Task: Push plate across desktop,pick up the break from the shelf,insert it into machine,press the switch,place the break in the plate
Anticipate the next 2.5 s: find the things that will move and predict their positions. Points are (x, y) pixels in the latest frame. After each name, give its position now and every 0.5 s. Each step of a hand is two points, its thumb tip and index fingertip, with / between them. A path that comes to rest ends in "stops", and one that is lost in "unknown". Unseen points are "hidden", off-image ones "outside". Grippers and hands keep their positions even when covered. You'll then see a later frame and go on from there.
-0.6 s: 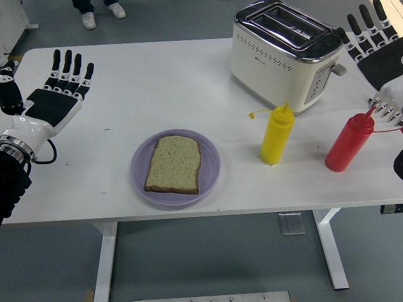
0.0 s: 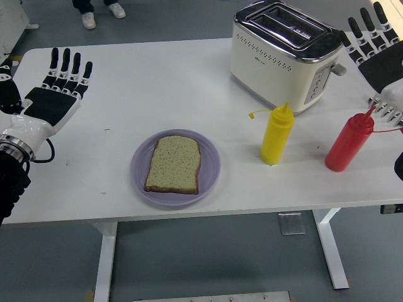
left robot hand: (8, 60)/(55, 49) (6, 56)/(53, 46) (8, 52)/(55, 43) (8, 52)/(56, 43) (4, 51)/(52, 40) (2, 51)/(50, 40)

